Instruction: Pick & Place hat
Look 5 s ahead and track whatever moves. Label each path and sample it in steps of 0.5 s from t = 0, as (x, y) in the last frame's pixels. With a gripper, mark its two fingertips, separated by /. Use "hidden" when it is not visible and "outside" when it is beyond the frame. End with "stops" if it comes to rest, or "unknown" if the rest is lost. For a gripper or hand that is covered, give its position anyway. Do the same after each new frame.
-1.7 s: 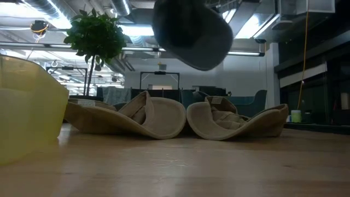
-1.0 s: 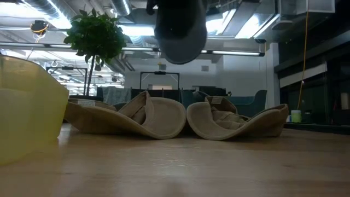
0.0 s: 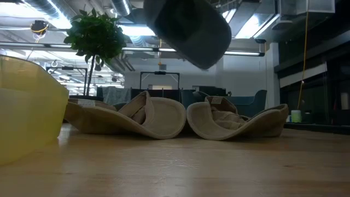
dark gray baseball cap: (187, 26) (190, 20) (193, 15) (195, 10) (195, 12) (195, 13) (189, 20) (173, 26) (172, 17) (176, 9) (175, 4)
robot's left gripper: outside outside (148, 2)/outside outside outside outside (171, 1)/(171, 1) outside outside outside outside

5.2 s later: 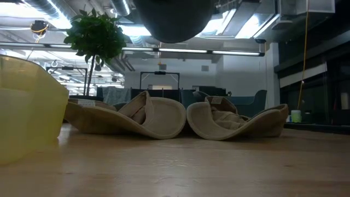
dark gray baseball cap: (174, 3) (183, 6) (198, 18) (216, 31) (226, 49) (227, 67) (226, 81) (224, 89) (222, 91) (220, 94) (219, 94)
robot's right gripper: outside outside (197, 2)/(196, 2) (212, 14)/(212, 14) (221, 30)/(221, 30) (219, 58)/(219, 58) (223, 73)/(223, 73) (223, 83)/(223, 83) (221, 83)/(222, 83) (220, 79)/(223, 84) (216, 74)/(219, 79)

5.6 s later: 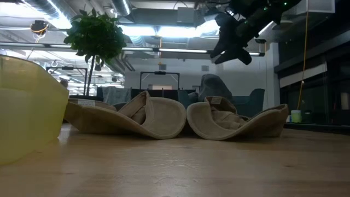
robot's left gripper: outside (158, 3)/outside (133, 8)/(135, 3) (131, 13)/(132, 11) (130, 14)/(132, 12) stops
robot's right gripper: (210, 58)/(215, 64) (200, 57)/(206, 64) (206, 66)/(213, 70) (190, 66)/(196, 71) (211, 93)/(217, 94) (203, 98)/(206, 98) (194, 98)/(196, 99) (197, 75)/(199, 77) (201, 85)/(204, 87) (205, 94)/(208, 95) (206, 108)/(209, 109)

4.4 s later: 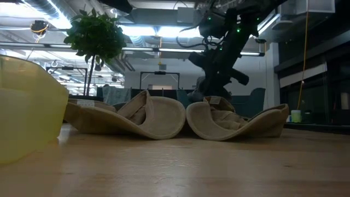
tan baseball cap: (236, 119) (236, 119) (236, 119) (236, 119) (236, 119) (236, 119) (236, 119) (237, 120) (237, 120) (228, 109) (213, 62)
robot's left gripper: (130, 14)/(132, 12) (129, 15)/(131, 13) (130, 14)/(132, 13) (131, 14)/(132, 12) (131, 14)/(132, 12) (131, 14)/(132, 12) (130, 14)/(132, 12) (130, 14)/(132, 12) (128, 16)/(128, 11) (121, 20)/(120, 14) (135, 6)/(135, 1)
robot's right gripper: (204, 94)/(207, 95) (205, 108)/(208, 109) (203, 84)/(205, 86) (223, 64)/(225, 67) (264, 90)/(266, 91) (273, 105)/(285, 108) (271, 117)/(285, 119) (276, 118)/(278, 118) (273, 117)/(274, 117) (244, 93)/(244, 93) (206, 21)/(206, 21)

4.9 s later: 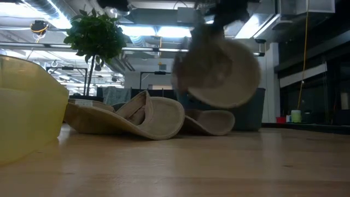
tan baseball cap: (217, 70) (199, 29) (188, 16) (183, 10) (183, 8) (183, 6) (182, 4) (184, 3) (179, 9) (170, 10) (160, 10)
robot's left gripper: (129, 12)/(129, 7) outside outside outside outside outside (159, 6)/outside (164, 5)/(165, 1) (163, 1)/(163, 1) outside outside
robot's right gripper: (210, 34)/(210, 34) outside outside outside outside outside outside outside outside outside outside

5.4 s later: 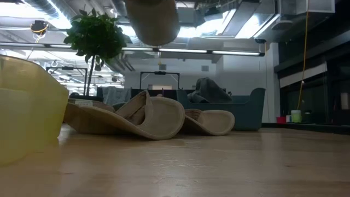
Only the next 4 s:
tan baseball cap: (152, 10) (138, 14) (139, 21) (145, 26) (151, 29) (152, 28) (150, 26) (140, 28) (110, 15)
robot's left gripper: outside outside outside outside outside (152, 9)/(156, 3) (153, 5)/(154, 4) (148, 1)/(148, 1) outside
robot's right gripper: outside outside outside (159, 6)/(159, 6) (159, 5)/(159, 5) (158, 3)/(158, 3) (157, 0)/(157, 1) (157, 2)/(158, 4) outside/(155, 0)

